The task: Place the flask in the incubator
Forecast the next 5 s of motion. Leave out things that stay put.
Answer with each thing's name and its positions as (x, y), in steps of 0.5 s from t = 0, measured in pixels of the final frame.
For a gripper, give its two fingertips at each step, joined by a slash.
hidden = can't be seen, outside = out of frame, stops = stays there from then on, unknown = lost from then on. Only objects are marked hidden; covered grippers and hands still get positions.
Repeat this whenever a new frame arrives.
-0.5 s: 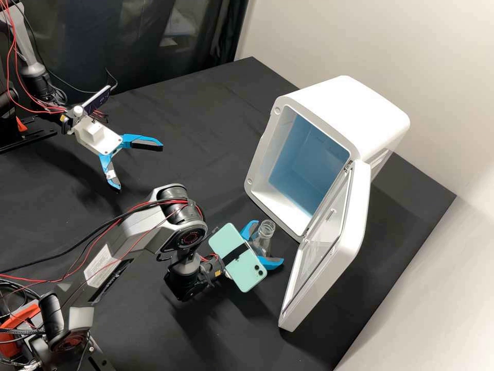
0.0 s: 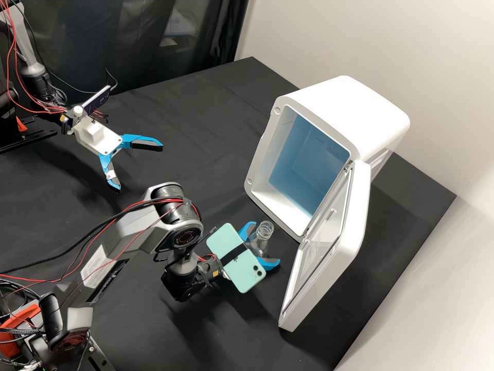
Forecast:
clear glass flask: (259, 242) (258, 225) (256, 209) (262, 194) (272, 193) (281, 192) (286, 189) (291, 179) (289, 177) (285, 180) (281, 182)
robot's left gripper: (117, 185)/(158, 145) (116, 186)/(158, 146) (119, 183)/(159, 142) (119, 182)/(159, 142) (123, 172)/(162, 135) (129, 158)/(164, 123) (127, 160)/(163, 125) stops
robot's right gripper: (264, 258) (271, 243) (264, 203) (279, 213) (292, 210) (299, 199) (300, 196) (288, 200) (292, 199) (294, 205) (295, 205)

